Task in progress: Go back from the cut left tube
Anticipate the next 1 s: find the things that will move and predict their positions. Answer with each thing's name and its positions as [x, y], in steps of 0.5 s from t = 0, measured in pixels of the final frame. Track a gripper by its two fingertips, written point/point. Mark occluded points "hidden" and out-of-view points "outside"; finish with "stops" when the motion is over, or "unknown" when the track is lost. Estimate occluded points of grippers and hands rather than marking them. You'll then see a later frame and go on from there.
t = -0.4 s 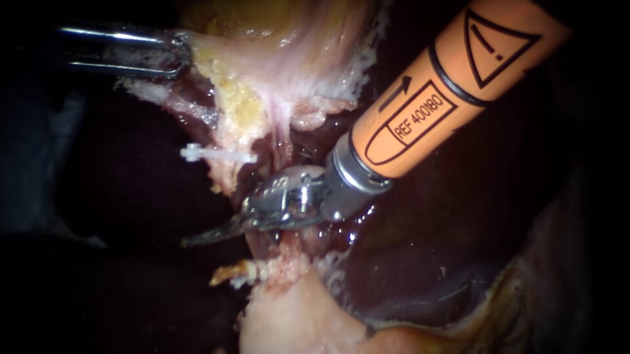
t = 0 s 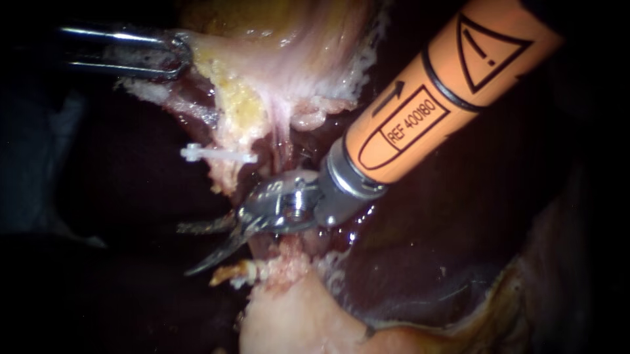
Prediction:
right gripper (curved scissors with orange shaft): [176, 228]/[185, 274] [191, 231]/[197, 277] [309, 202]/[315, 264]

